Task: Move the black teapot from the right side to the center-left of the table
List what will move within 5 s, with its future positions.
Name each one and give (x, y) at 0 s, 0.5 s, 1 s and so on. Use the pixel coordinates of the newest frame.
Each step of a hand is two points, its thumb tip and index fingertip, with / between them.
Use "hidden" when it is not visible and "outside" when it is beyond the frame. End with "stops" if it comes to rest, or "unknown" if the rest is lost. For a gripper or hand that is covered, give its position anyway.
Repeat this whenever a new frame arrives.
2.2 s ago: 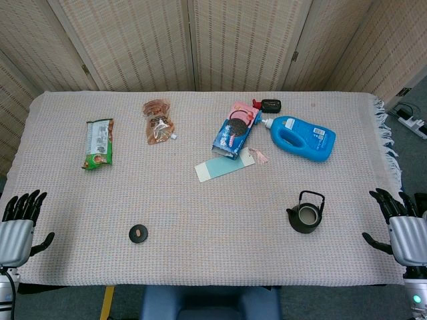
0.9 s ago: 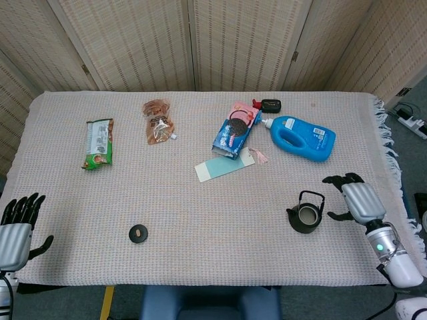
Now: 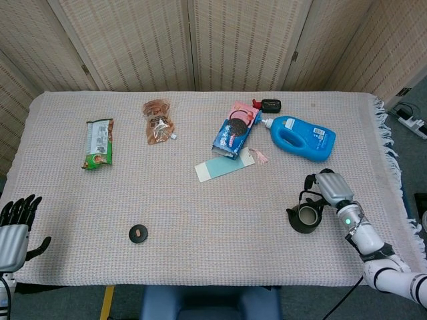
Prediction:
black teapot: (306, 215) (305, 217) (293, 205) (266, 212) (216, 200) (188, 196) (171, 196) (165, 200) (164, 199) stops
left robot hand: (49, 237)/(41, 197) (49, 237)/(41, 197) (47, 237)/(37, 197) (45, 236)/(34, 196) (41, 234)/(31, 194) (38, 235)/(29, 194) (38, 236)/(29, 195) (39, 237)/(30, 197) stops
right robot hand: (307, 199)/(306, 189) (306, 198)/(308, 193) (300, 206)/(298, 195) (274, 202)/(270, 192) (225, 193)/(220, 184) (179, 192)/(174, 184) (163, 192)/(157, 186) (161, 193)/(155, 186) (159, 192)/(148, 175) (152, 192)/(133, 161) (145, 192)/(126, 162)

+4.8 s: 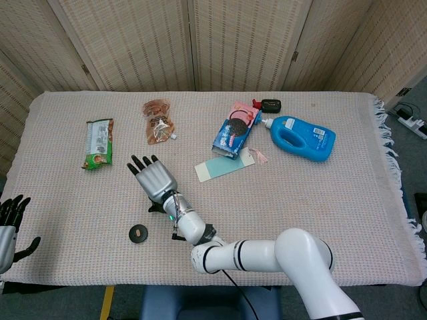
round black teapot lid: (138, 233) (138, 233) (138, 233) (138, 233) (138, 233) (138, 233) (138, 233) (139, 234) (145, 225) (157, 209) (165, 197)
left robot hand: (39, 237)/(30, 198) (36, 241)/(27, 201) (51, 230)/(48, 193) (91, 233)/(102, 207) (120, 247)/(139, 224) (133, 247)/(153, 224) (133, 245)/(149, 226) (135, 242)/(147, 229) (140, 233)/(151, 220) (152, 219)/(161, 205) (161, 205)/(171, 191)
right robot hand: (148, 194)/(127, 164) (139, 190)/(123, 159) (157, 179)/(138, 149) (262, 175)/(244, 128) (303, 189)/(294, 140) (316, 196)/(312, 146) (320, 198)/(318, 147) (325, 198)/(325, 148) (327, 199)/(329, 149) (330, 200)/(333, 149) (335, 201)/(340, 151)

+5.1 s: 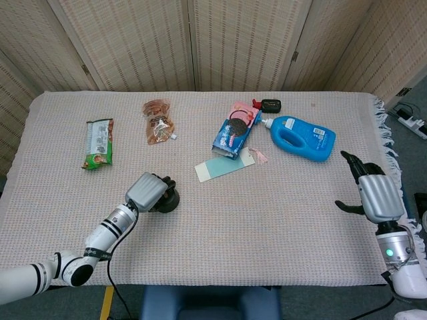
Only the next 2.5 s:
left robot hand: (162, 202)/(173, 188) (161, 200)/(170, 185) (157, 203)/(175, 173) (152, 213)/(170, 184) (147, 217)/(165, 191) (136, 205)/(149, 175)
right robot hand: (336, 202)/(341, 151) (338, 203)/(346, 153) (340, 202)/(349, 152) (338, 203)/(348, 153) (338, 204)/(347, 153) (345, 208)/(354, 157)

